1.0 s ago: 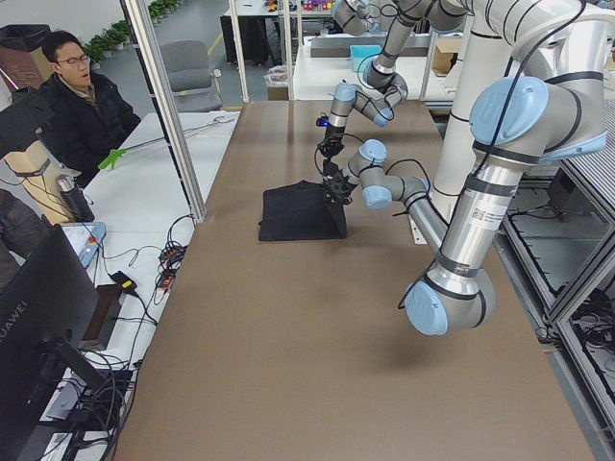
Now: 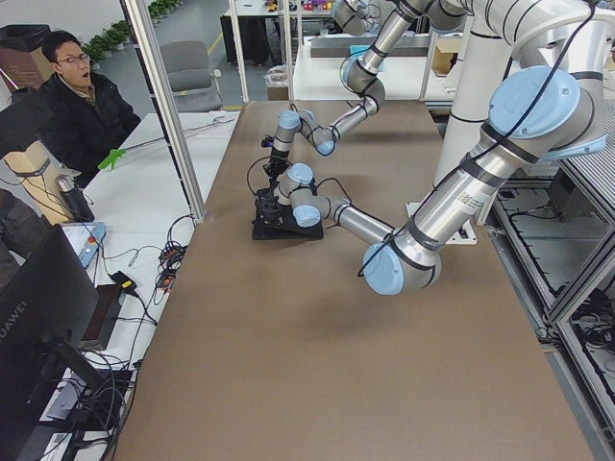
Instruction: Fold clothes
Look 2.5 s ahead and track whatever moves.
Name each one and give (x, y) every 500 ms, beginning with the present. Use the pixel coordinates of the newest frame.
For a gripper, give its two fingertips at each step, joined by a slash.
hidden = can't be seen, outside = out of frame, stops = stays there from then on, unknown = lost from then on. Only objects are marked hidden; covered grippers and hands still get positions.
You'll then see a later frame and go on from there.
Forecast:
left gripper: (263, 219)/(262, 214) (258, 225)/(257, 218) (254, 229)/(253, 220) (253, 223)/(253, 215) (248, 228)/(248, 219) (225, 276)/(224, 268)
right gripper: (271, 187)/(273, 185) (263, 182)/(266, 178) (257, 177)/(260, 171) (258, 167)/(262, 161) (260, 154)/(263, 149) (265, 131)/(269, 127)

